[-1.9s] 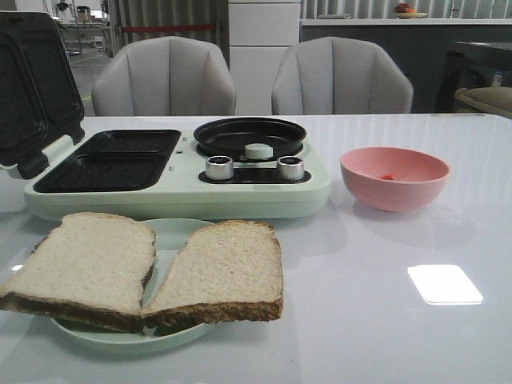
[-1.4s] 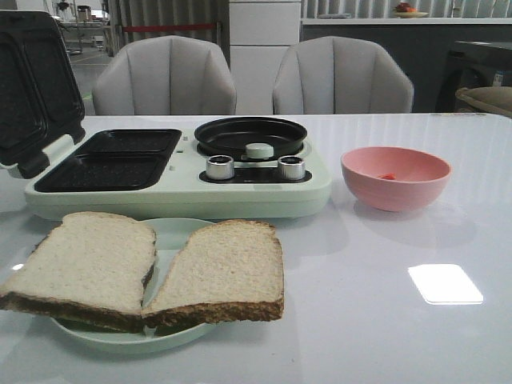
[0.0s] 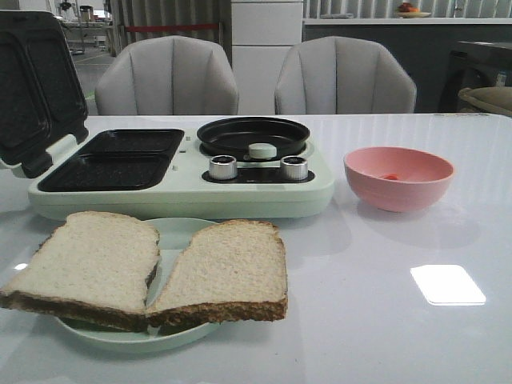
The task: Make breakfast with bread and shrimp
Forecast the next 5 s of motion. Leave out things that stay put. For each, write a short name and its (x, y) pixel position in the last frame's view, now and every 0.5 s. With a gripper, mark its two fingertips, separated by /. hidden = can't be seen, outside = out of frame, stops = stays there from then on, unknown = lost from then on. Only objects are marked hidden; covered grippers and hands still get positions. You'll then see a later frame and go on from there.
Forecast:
bread slice: (83, 270) (83, 270) (83, 270) (83, 270) (98, 266) (101, 251) (109, 54) (112, 63) (128, 109) (131, 133) (127, 135)
robot's left gripper: outside outside (9, 235)/outside (50, 257)/(12, 326) (42, 240)/(20, 284) (34, 228)/(26, 245) (13, 17)/(13, 36) (50, 10)/(51, 24) (93, 91)/(93, 101) (92, 114)/(92, 124) (92, 95)/(94, 134)

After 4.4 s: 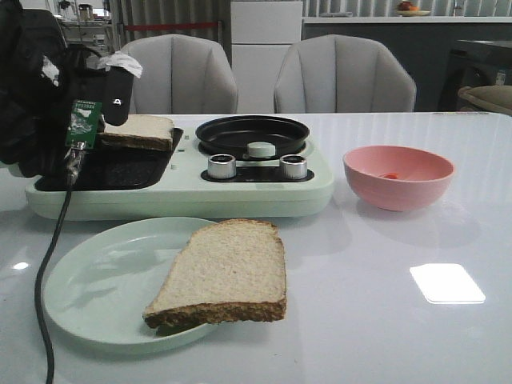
robot's left gripper: (96, 113)/(96, 122) (94, 102)/(95, 136) (65, 36)/(86, 78) outside outside stops

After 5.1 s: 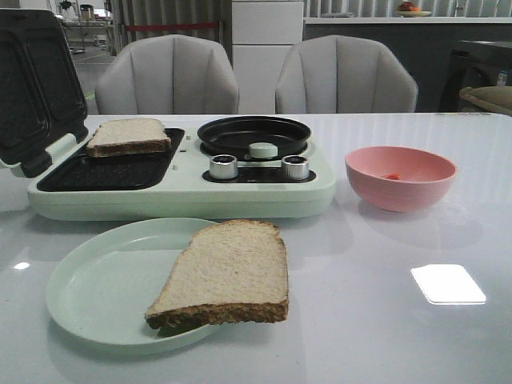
bread slice: (224, 274) (224, 274) (224, 274) (224, 274) (222, 274) (211, 279) (182, 188) (142, 123) (118, 131) (112, 150) (115, 156)
robot's right gripper: outside outside (443, 191)/outside (329, 199)/(365, 230) (258, 232)/(290, 261) (240, 244)/(258, 260) (227, 159)/(241, 174) (153, 71)/(166, 87) (129, 102)/(143, 117) (123, 110)/(151, 130) (202, 40)/(235, 47)

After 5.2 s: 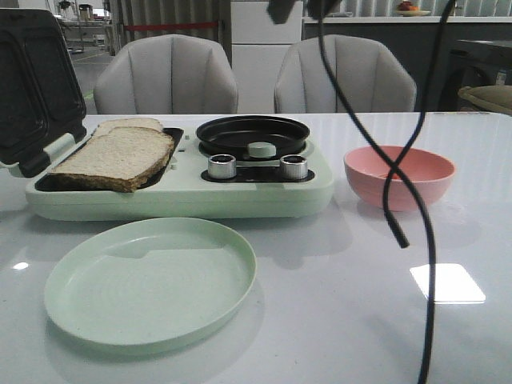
mint green sandwich maker lid: (34, 91) (34, 91) (34, 91) (34, 91) (34, 91) (34, 91) (34, 91) (34, 91) (34, 91) (52, 101) (81, 117)
robot's left gripper: outside outside outside outside outside outside outside outside outside outside (116, 11)/outside
robot's right gripper: (274, 9)/(310, 7) outside outside outside outside stops

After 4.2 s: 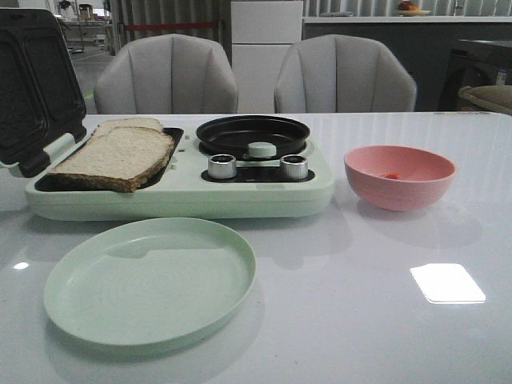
mint green sandwich maker lid: (34, 91) (63, 107) (92, 123) (116, 135) stops
robot's left gripper: outside outside (196, 44)/(203, 39) (206, 45)/(216, 41) outside outside stops

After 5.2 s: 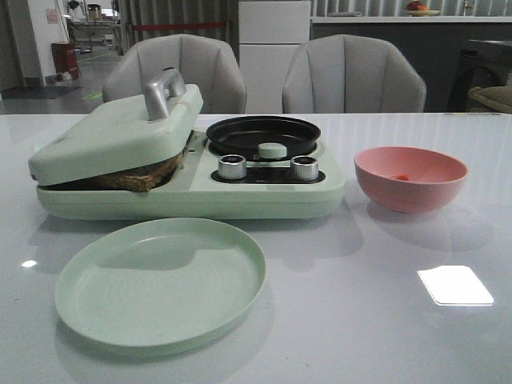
pink bowl: (408, 178) (408, 178) (408, 178) (399, 154) (353, 77) (257, 45) (259, 73) (268, 53) (251, 47) (265, 51) (269, 42)
shrimp: (398, 181) (398, 181) (398, 181) (388, 159) (347, 86) (254, 65) (255, 93) (262, 76) (240, 78) (269, 96) hidden
shrimp: hidden hidden hidden hidden hidden (250, 79) (259, 111) (267, 96) (261, 98) (301, 137) (301, 137)
robot's right gripper: outside (489, 98)/outside (435, 154)/(476, 161) (429, 175)/(443, 177) (356, 62)/(367, 67) (268, 41)/(280, 41) (280, 74)/(293, 71) (292, 53)/(306, 50) (274, 31)/(288, 26) (285, 27)/(297, 16) (292, 31)/(306, 27)

